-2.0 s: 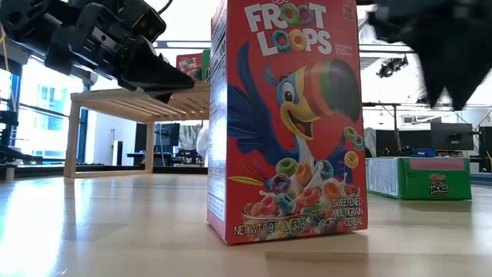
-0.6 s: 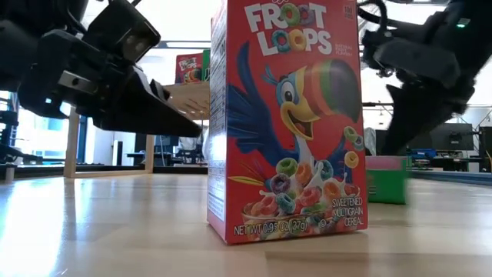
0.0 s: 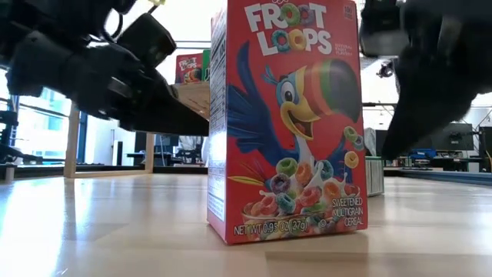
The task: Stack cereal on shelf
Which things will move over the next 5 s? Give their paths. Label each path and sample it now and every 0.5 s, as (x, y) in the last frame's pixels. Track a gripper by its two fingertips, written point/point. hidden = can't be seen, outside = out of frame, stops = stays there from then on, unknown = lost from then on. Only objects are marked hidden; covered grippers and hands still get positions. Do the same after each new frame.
red Froot Loops cereal box: (286, 115) (281, 115) (272, 115) (268, 116) stops
robot's left gripper: (216, 132)/(216, 132) (225, 132)/(225, 131) (217, 147)/(217, 147) (207, 168)/(207, 168) (218, 169)/(217, 170) (228, 115)/(227, 114) (236, 73)/(236, 70) (241, 91)/(242, 89) (242, 92)/(243, 90) (246, 97)/(246, 95) (249, 100)/(249, 97)
robot's right gripper: (372, 180)/(372, 180) (389, 202)/(389, 202) (323, 182)/(323, 182) (304, 183)/(304, 183) (290, 197)/(290, 197) (290, 134)/(290, 134) (287, 116)/(287, 116) (288, 123)/(288, 123) (315, 147)/(316, 149) (323, 99)/(332, 118) (289, 76)/(300, 88)

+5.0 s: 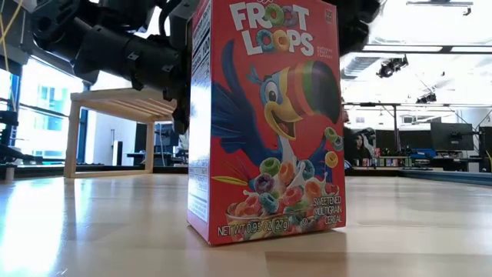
robot's left gripper: (249, 100)/(249, 97) (250, 98)/(250, 96) (250, 98)/(250, 96) (250, 97)/(251, 95) (244, 59)/(244, 48) (189, 24)/(186, 16) (164, 78)/(164, 78) (165, 86)/(165, 86) (161, 84)/(161, 84) (161, 84)/(161, 84) (160, 60)/(160, 60)
robot's right gripper: (289, 76)/(300, 88) (271, 91)/(285, 96) (269, 120)/(285, 118) (275, 127)/(285, 125) (280, 128)/(287, 127) (271, 106)/(279, 110) (231, 66)/(259, 86) (210, 91)/(247, 103) (211, 127)/(251, 128) (219, 131)/(249, 131) (207, 110)/(229, 113)

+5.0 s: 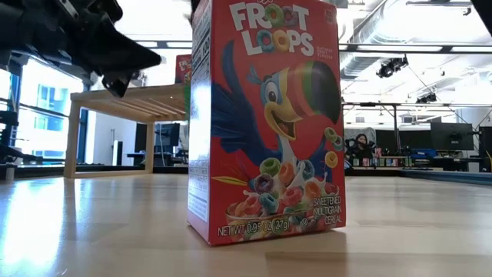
green Apple Jacks cereal box: (211, 82) (210, 75) (210, 67) (209, 62) hidden hidden hidden hidden hidden hidden hidden
robot's left gripper: (160, 60)/(160, 60) (145, 41)/(145, 41) (143, 44)/(142, 44) (142, 46)/(142, 45) (142, 46)/(142, 45) (144, 49)/(144, 49) (144, 53)/(144, 53) (141, 66)/(141, 66) (141, 52)/(141, 52) (136, 29)/(135, 28) (146, 34)/(145, 33)
robot's right gripper: (207, 110)/(229, 113) (208, 13)/(222, 24) (201, 40)/(210, 46) (206, 54)/(215, 59) (202, 46)/(215, 48) (241, 56)/(245, 55) (229, 80)/(229, 80) (232, 70)/(232, 70) (196, 52)/(196, 52) (237, 30)/(237, 30) (246, 32)/(246, 32)

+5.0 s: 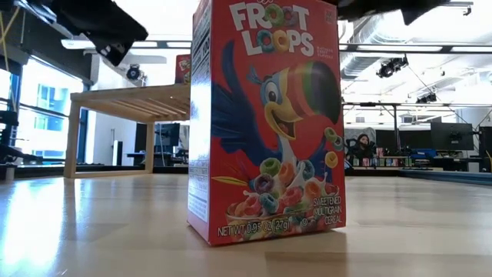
blue Frosted Flakes cereal box: hidden hidden hidden hidden (0, 78) (95, 51) hidden hidden hidden hidden hidden
robot's left gripper: (146, 34)/(145, 33) (79, 10)/outside outside outside outside (93, 18)/(65, 6) (210, 5)/(202, 2) (237, 23)/(233, 23) (235, 36)/(232, 38) (238, 33)/(234, 37) outside
robot's right gripper: (246, 32)/(246, 32) (260, 47)/(260, 47) (261, 52)/(261, 52) (261, 51)/(261, 51) (262, 49)/(262, 49) (267, 40)/(267, 40) (267, 42)/(267, 42) (267, 46)/(267, 46) stops

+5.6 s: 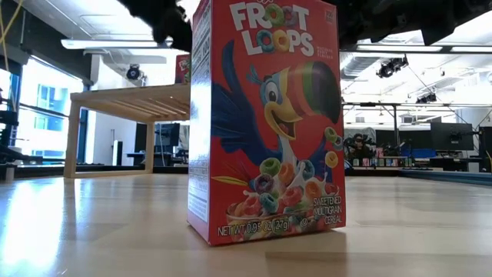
red Froot Loops cereal box: (266, 116) (266, 116) (266, 116) (266, 116) (266, 116) (266, 116) (266, 116) (254, 114) (227, 108) (167, 98) (101, 104)
robot's left gripper: (210, 55)/(210, 55) (217, 65)/(218, 65) (199, 37)/(199, 37) (177, 19)/(177, 19) (176, 22)/(176, 22) (175, 25)/(175, 25) (175, 25)/(175, 25) (171, 25)/(170, 25) (157, 34)/(148, 20) (148, 6)/outside (117, 45)/(70, 3)
robot's right gripper: (267, 48)/(267, 48) (267, 49)/(267, 49) (270, 31)/(265, 42) outside/(295, 32) outside/(285, 52) (311, 20)/(284, 73) (309, 60)/(279, 98) (288, 90)/(266, 116) (239, 72)/(234, 93) (186, 76)/(193, 90) (120, 83)/(137, 93)

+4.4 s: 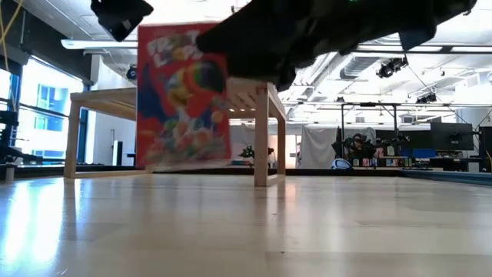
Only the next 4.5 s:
red Froot Loops cereal box: (183, 95) (102, 108) (94, 89) (92, 85) (98, 85) (114, 32) (145, 49) (171, 62) (174, 64) (176, 67)
robot's left gripper: (151, 10)/outside (122, 33)/outside (124, 55)/(82, 31) (117, 58)/(84, 41) (115, 54)/(90, 45) (120, 15)/(101, 6) (155, 15)/(146, 11) (172, 45)/(165, 44) (177, 46)/(170, 46) (177, 45)/(168, 47)
robot's right gripper: (202, 70)/(207, 85) (121, 84)/(139, 94) (115, 68)/(132, 80) (114, 64)/(132, 77) (112, 47)/(138, 67) (181, 23)/(191, 39) (192, 33)/(192, 35) stops

